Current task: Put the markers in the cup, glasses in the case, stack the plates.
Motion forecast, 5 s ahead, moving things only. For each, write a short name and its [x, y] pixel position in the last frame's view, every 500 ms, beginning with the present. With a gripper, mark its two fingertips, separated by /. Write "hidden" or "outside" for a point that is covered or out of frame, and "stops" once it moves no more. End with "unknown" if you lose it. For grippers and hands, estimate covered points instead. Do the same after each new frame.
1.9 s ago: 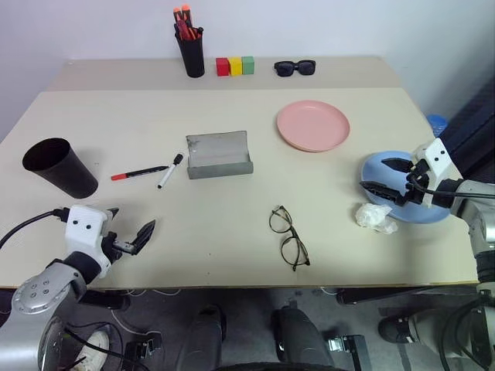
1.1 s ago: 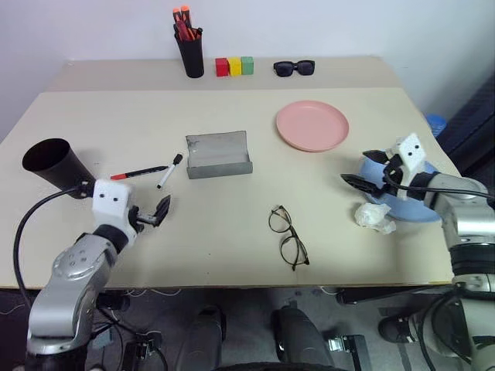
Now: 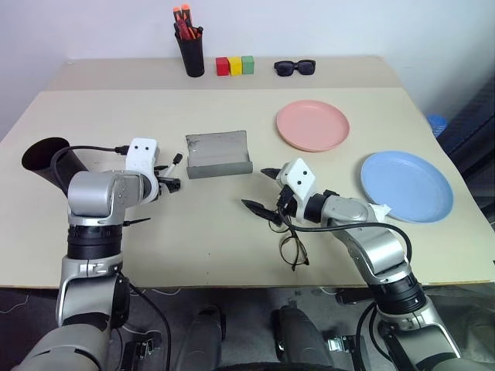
white marker with black cap: [170, 171] [170, 171] [148, 145] [75, 56] hidden hidden [15, 135] hidden hidden hidden hidden
black marker with red cap: [139, 172] hidden hidden [122, 175] [122, 175] [122, 175] [122, 175] [121, 176] [118, 178] [114, 180] [117, 182]
gray glasses case: [219, 155] [219, 155] [219, 155] [219, 155] [219, 155] [219, 155] [219, 155] [218, 155] [213, 156] [208, 156] [209, 156]
pink plate: [313, 125] [313, 125] [313, 125] [313, 125] [313, 125] [313, 125] [313, 125] [312, 125] [307, 124] [301, 124] [302, 124]
crumpled white tissue: [376, 218] [376, 218] [376, 218] [376, 218] [376, 218] [376, 218] [376, 218] [375, 218] [370, 215] [366, 213] [367, 213]
left gripper: [147, 176]/[179, 184] [148, 168]/[179, 173] [145, 153]/[153, 153] [64, 82]/[71, 81] [3, 104]/[8, 105] [14, 127]/[20, 126] [15, 149]/[28, 140] [13, 167]/[48, 136] [56, 170]/[88, 156] [100, 173]/[129, 175] [112, 162]/[128, 167]
right gripper: [260, 170]/[241, 199] [259, 169]/[239, 198] [258, 166]/[238, 195] [250, 155]/[229, 184] [231, 129]/[205, 160] [229, 134]/[204, 164] [229, 134]/[204, 164] [230, 134]/[205, 164] [233, 135]/[208, 164] [236, 137]/[211, 165] [237, 142]/[214, 171]

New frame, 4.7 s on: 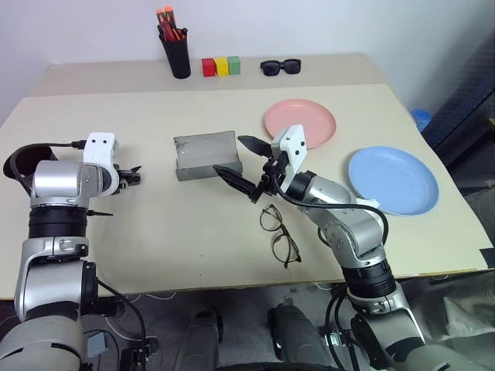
black marker with red cap: [114, 182] [118, 182] [122, 182] [123, 183] [128, 187] [134, 179] hidden hidden hidden hidden hidden
left gripper: [113, 175]/[131, 181] [112, 154]/[126, 157] [111, 134]/[122, 134] [120, 174]/[134, 178] [123, 183]/[130, 187] [108, 160]/[115, 161] [0, 87]/[0, 87] [0, 117]/[2, 115] [0, 137]/[10, 117] [0, 143]/[11, 109] [12, 159]/[22, 130]
right gripper: [237, 137]/[212, 165] [238, 145]/[216, 175] [239, 153]/[220, 186] [238, 156]/[219, 188] [241, 159]/[221, 191] [240, 157]/[220, 189] [235, 145]/[213, 177] [234, 145]/[213, 178] [233, 146]/[212, 178] [232, 146]/[211, 178] [234, 157]/[217, 191]

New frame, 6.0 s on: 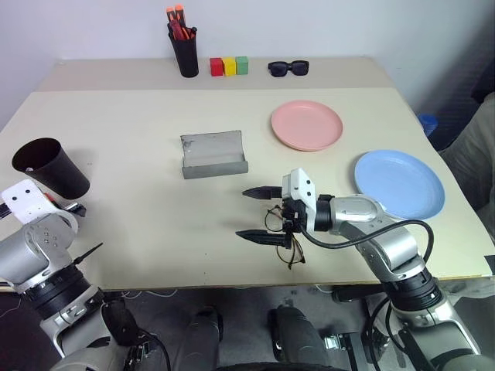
white marker with black cap: [46, 178] [47, 177] [49, 176] [50, 175] hidden hidden hidden hidden [55, 171] [45, 177] [45, 177]
black marker with red cap: [60, 209] hidden hidden hidden hidden [10, 139] [11, 134] [12, 131] hidden [52, 162] [52, 162]
left gripper: [54, 211]/[63, 206] [37, 183]/[42, 179] [14, 147]/[16, 143] [1, 132]/[2, 129] [8, 142]/[11, 139] [14, 152]/[21, 148] [16, 149]/[23, 145] [26, 136]/[42, 132] [48, 110]/[86, 103] [188, 154]/[212, 170] [202, 166]/[218, 179]
right gripper: [242, 193]/[235, 233] [241, 180]/[231, 218] [239, 163]/[225, 201] [238, 152]/[221, 187] [237, 153]/[220, 189] [236, 155]/[220, 190] [232, 153]/[217, 191] [231, 152]/[215, 191] [231, 152]/[215, 192] [259, 168]/[249, 206] [284, 187]/[277, 226]

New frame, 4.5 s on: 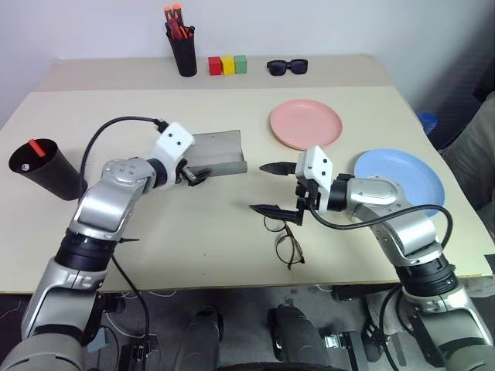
gray glasses case: [213, 155] [212, 157] [210, 181] [209, 209] [208, 208] [207, 207] [207, 207] [207, 207] [207, 207] [208, 208] [211, 209]
round-framed eyeglasses: [285, 236] [285, 236] [285, 236] [285, 236] [285, 236] [285, 236] [284, 231] [280, 220] [231, 192] [200, 195] [213, 214]
left gripper: [188, 154]/[212, 170] [202, 166]/[218, 179] [203, 194]/[210, 204] [198, 223]/[202, 235] [200, 215]/[205, 238] [202, 206]/[207, 242] [194, 216]/[204, 250] [184, 206]/[200, 237] [131, 214]/[157, 235] [123, 226]/[150, 245] [133, 220]/[158, 240]
right gripper: [259, 168]/[249, 206] [284, 187]/[277, 226] [290, 192]/[283, 229] [291, 197]/[283, 231] [292, 208]/[281, 236] [292, 220]/[278, 241] [287, 219]/[276, 234] [282, 213]/[281, 217] [231, 184]/[229, 189] [200, 188]/[199, 192] [211, 202]/[209, 210]

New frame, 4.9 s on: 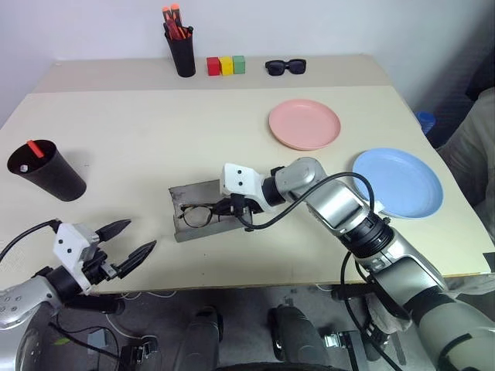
gray glasses case: [211, 209] [211, 209] [211, 209] [211, 209] [213, 219] stops
pink plate: [307, 124] [307, 124] [307, 124] [307, 124] [307, 124] [309, 122] [312, 120] [319, 117] [362, 132] [411, 163] [404, 177]
left gripper: [131, 220]/[157, 240] [138, 217]/[163, 237] [180, 162]/[183, 164] [203, 175]/[206, 179] [210, 201]/[213, 204] [203, 205]/[206, 208] [196, 197]/[199, 200] [195, 189]/[198, 192] [221, 183]/[223, 187] [240, 190]/[242, 194] [237, 199]/[239, 202]
right gripper: [212, 206]/[210, 210] [209, 185]/[206, 210] [234, 193]/[230, 222] [267, 188]/[259, 216] [269, 186]/[261, 213] [283, 170]/[277, 190] [300, 151]/[297, 163] [318, 144]/[315, 150] [359, 163]/[353, 171] [398, 189]/[393, 198] [373, 191]/[367, 209]

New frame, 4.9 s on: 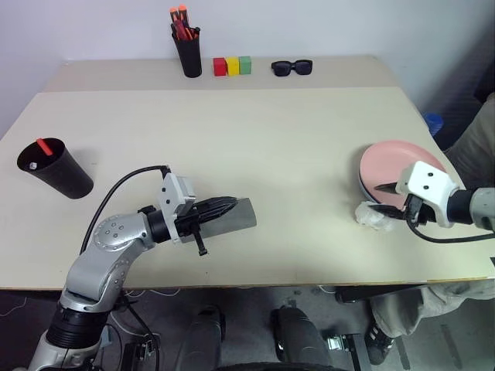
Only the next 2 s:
crumpled white tissue: [375, 216] [374, 215] [373, 213] [397, 168] [391, 177]
left gripper: [236, 199]/[237, 202] [243, 202]/[244, 205] [246, 202]/[247, 205] [244, 201]/[245, 204] [203, 189]/[205, 192]
right gripper: [374, 188]/[367, 206] [372, 205]/[367, 223] [375, 208]/[371, 216] [399, 162]/[394, 169] [381, 158]/[366, 184]

